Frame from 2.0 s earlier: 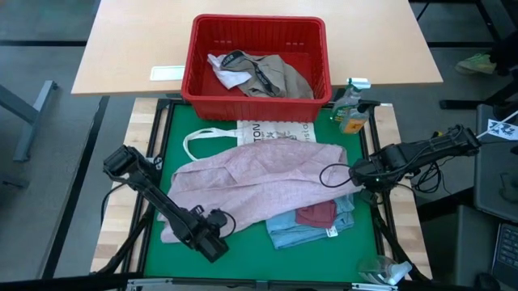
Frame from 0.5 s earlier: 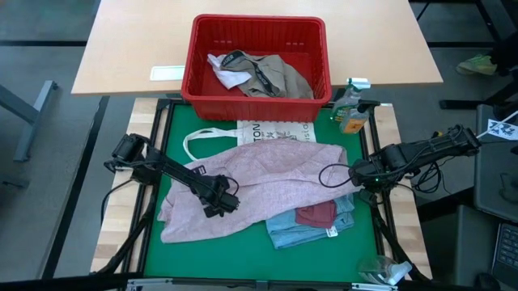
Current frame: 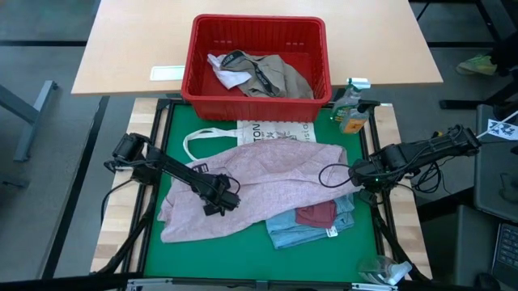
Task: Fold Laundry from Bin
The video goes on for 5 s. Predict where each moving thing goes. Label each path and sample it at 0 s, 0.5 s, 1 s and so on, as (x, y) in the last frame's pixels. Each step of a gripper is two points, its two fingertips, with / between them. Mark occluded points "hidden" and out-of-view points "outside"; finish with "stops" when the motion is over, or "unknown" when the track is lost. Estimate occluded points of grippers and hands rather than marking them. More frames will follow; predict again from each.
robot's left gripper: (206, 187)/(206, 187) (196, 181)/(197, 181) (222, 184)/(222, 184) (249, 184)/(249, 187) (254, 179)/(256, 186) (256, 173)/(256, 173) (251, 167)/(252, 167) (246, 163)/(249, 169) (220, 176)/(221, 181) (191, 192)/(191, 194) (178, 187)/(178, 188)

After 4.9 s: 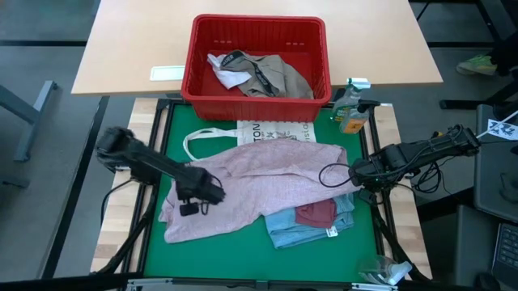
robot's left gripper: (181, 190)/(182, 191) (187, 192)/(188, 193) (185, 188)/(190, 194) (187, 190)/(193, 195) (188, 197)/(188, 197) (174, 193)/(174, 193) (178, 187)/(178, 187) (176, 186)/(178, 188) (177, 181)/(183, 185) (187, 183)/(190, 186) (238, 187)/(240, 189)
robot's right gripper: (369, 187)/(369, 187) (368, 187)/(369, 187) (368, 187)/(369, 187) (368, 187)/(368, 187) (368, 187)/(368, 187) (366, 186)/(366, 185) (368, 182)/(368, 182) (368, 184)/(369, 184) (366, 184)/(369, 178) (368, 189)/(371, 183) (342, 182)/(345, 175)

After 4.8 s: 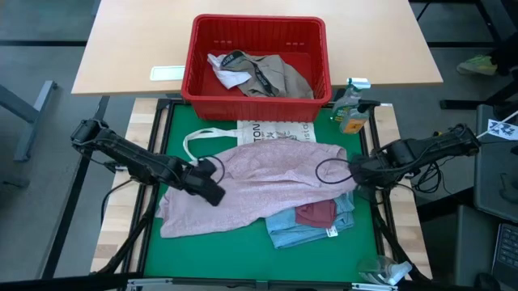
robot's left gripper: (214, 187)/(216, 188) (254, 201)/(255, 202) (249, 222)/(249, 224) (254, 215)/(255, 217) (256, 212)/(257, 214) (256, 210)/(257, 213) (257, 207)/(258, 210) (258, 198)/(259, 200) (259, 192)/(261, 194) (259, 190)/(261, 192) (257, 174)/(262, 180)
robot's right gripper: (359, 184)/(362, 178) (336, 189)/(338, 183) (340, 199)/(341, 193) (325, 190)/(325, 183) (319, 192)/(318, 185) (320, 191)/(319, 186) (313, 174)/(313, 173) (314, 147)/(314, 146) (304, 141)/(304, 140) (300, 142)/(301, 141) (299, 145)/(302, 138)

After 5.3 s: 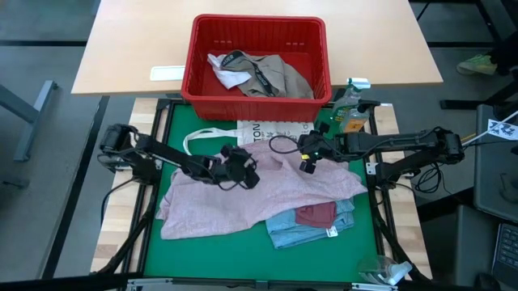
robot's left gripper: (253, 156)/(258, 162) (232, 156)/(237, 161) (230, 157)/(235, 162) (235, 158)/(236, 159) (237, 136)/(237, 136) (241, 123)/(241, 123) (231, 113)/(231, 113) (231, 114)/(232, 115) (228, 114)/(232, 120) (195, 151)/(199, 155) (181, 164)/(186, 169)

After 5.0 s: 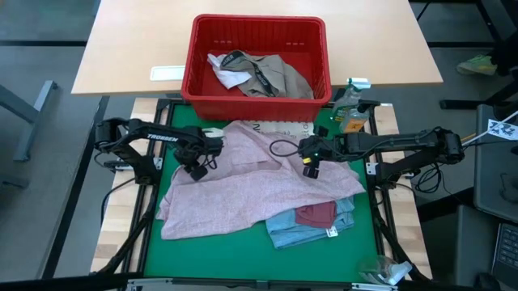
robot's left gripper: (181, 164)/(186, 169) (177, 156)/(178, 157) (182, 142)/(183, 143) (180, 147)/(184, 152) (190, 167)/(194, 170) (208, 167)/(211, 170) (209, 165)/(212, 168) stops
robot's right gripper: (300, 155)/(303, 146) (299, 155)/(302, 145) (299, 156)/(302, 146) (298, 166)/(299, 156) (300, 159)/(302, 150) (304, 139)/(308, 131) (300, 138)/(305, 132) (298, 145)/(302, 139) (297, 144)/(300, 138) (295, 142)/(299, 135) (286, 142)/(290, 134)

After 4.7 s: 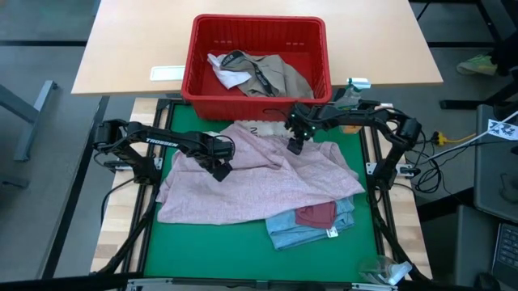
pink cloth: (255, 179) (255, 179) (255, 179) (255, 178) (255, 178) (255, 179) (255, 178) (255, 178) (255, 182) (256, 186) (256, 191)
robot's left gripper: (210, 164)/(214, 167) (212, 164)/(215, 167) (213, 164)/(216, 167) (214, 163)/(217, 167) (224, 154)/(227, 158) (217, 146)/(219, 151) (207, 136)/(213, 144) (192, 146)/(197, 153) (190, 149)/(190, 149) (195, 157)/(195, 157) (191, 186)/(191, 186)
robot's right gripper: (290, 145)/(295, 137) (286, 145)/(290, 138) (287, 144)/(288, 141) (289, 140)/(289, 140) (285, 144)/(285, 144) (290, 158)/(290, 158) (290, 161)/(290, 161) (291, 161)/(291, 161) (291, 160)/(291, 160) (298, 165)/(298, 165) (308, 179)/(308, 179)

